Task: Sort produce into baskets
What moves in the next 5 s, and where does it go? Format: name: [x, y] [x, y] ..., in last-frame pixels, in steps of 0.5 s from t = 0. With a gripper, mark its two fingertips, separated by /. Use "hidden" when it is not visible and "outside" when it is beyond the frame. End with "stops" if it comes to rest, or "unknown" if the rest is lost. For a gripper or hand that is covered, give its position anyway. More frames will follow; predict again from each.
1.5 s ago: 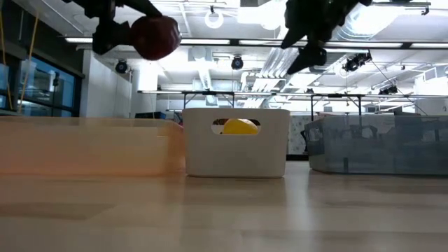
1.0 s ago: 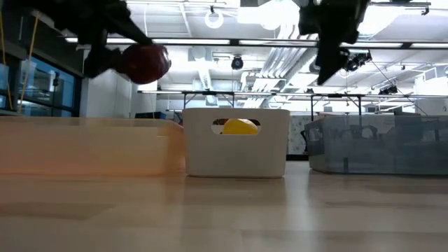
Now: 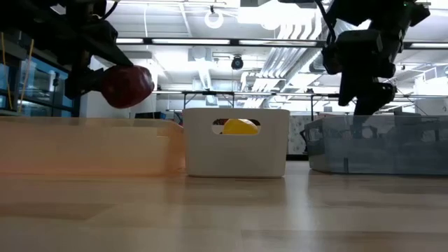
dark red apple: [127, 86] [133, 119] [140, 151] [143, 152] [156, 153] stops
dark red apple: hidden hidden hidden hidden hidden hidden hidden hidden [128, 55] [95, 77] [76, 132]
robot's left gripper: [124, 93]/[129, 72] [122, 92]/[128, 59] [154, 32]/outside [143, 35]/[158, 13] [97, 118]/[120, 124] [94, 136]/[116, 144] [95, 149]/[115, 159] [126, 116]/[141, 117] [134, 69]/[148, 53] [87, 93]/[99, 81] [93, 96]/[112, 81]
robot's right gripper: [341, 107]/[355, 126] [332, 101]/[344, 122] [316, 93]/[329, 115] [305, 91]/[320, 113] [293, 85]/[308, 108] [293, 85]/[307, 108] [293, 85]/[307, 107] [293, 85]/[307, 108] [292, 86]/[308, 108] stops

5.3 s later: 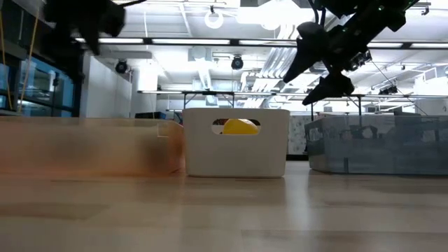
red apple: hidden hidden hidden hidden hidden hidden hidden [112, 74] [97, 74] [106, 133] [113, 141]
robot's left gripper: [78, 84]/[94, 59] outside outside outside outside outside outside [123, 95]/[129, 78] [108, 98]/[115, 78] [112, 104]/[125, 81] [127, 62]/[140, 20]
robot's right gripper: [285, 83]/[303, 104] [276, 57]/[287, 88] [277, 4]/[291, 53] [275, 22]/[298, 74] [277, 36]/[301, 91] [282, 35]/[303, 92] [278, 24]/[298, 84] [273, 25]/[294, 81] outside/[293, 43] outside/[288, 39] outside/[328, 25]

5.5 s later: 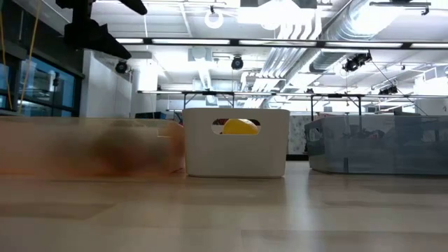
red apple: [120, 148] [120, 148] [120, 148] [120, 148] [120, 148] [120, 148] [120, 148] [110, 148] stops
dark red apple: hidden hidden hidden [327, 53] [205, 32] [156, 50] [143, 94] [143, 141] [143, 151] stops
robot's left gripper: [131, 57]/[145, 17] [137, 61]/[153, 27] [140, 59]/[153, 28] outside outside outside outside outside outside outside outside
robot's right gripper: outside outside outside outside [185, 18]/[203, 45] [143, 30]/[159, 59] [136, 46]/[155, 83] [134, 2]/[144, 52] outside/[211, 36] outside/[405, 45] outside

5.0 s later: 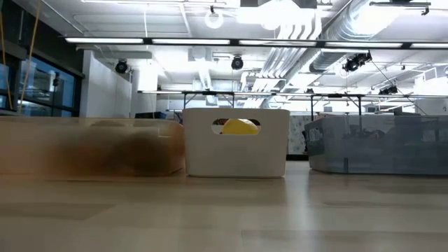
white garlic bulb: hidden hidden hidden hidden hidden [298, 78] [367, 78] [388, 146] [392, 161] stops
robot's right gripper: outside outside outside outside outside [293, 77]/[299, 84] [362, 83]/[367, 84] [381, 107]/[406, 116] outside outside outside

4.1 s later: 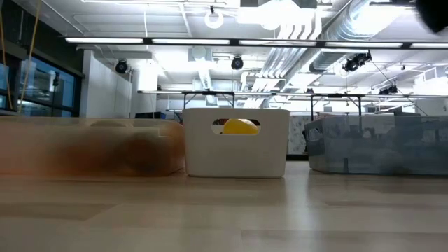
white garlic bulb: hidden hidden hidden hidden hidden [404, 69] [402, 101] [399, 133] [397, 165] stops
robot's right gripper: outside outside outside outside outside [408, 74]/[412, 75] [402, 96]/[408, 97] [393, 94]/[414, 99] outside outside outside

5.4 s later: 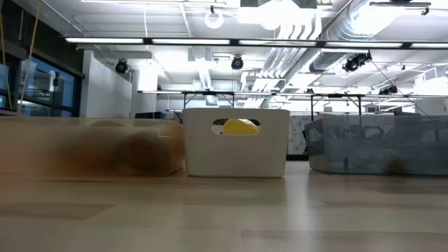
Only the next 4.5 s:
robot's right gripper: outside outside outside outside outside outside outside outside outside [389, 81]/[402, 82]

